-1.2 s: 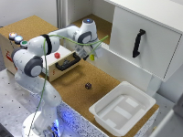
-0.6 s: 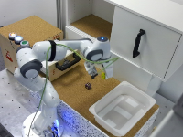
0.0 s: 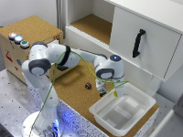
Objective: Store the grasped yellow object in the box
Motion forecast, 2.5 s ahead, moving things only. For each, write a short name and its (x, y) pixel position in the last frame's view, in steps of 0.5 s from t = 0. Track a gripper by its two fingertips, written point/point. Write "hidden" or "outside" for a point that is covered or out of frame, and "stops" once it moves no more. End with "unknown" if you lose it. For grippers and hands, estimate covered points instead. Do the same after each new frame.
yellow die: (117, 93) (118, 100) (120, 107) (121, 114) stops
gripper: (120, 92)/(119, 89) (127, 102)/(127, 99) (126, 110)/(127, 107) (124, 112)/(126, 109) (122, 110)/(128, 103) (122, 100)/(125, 91)

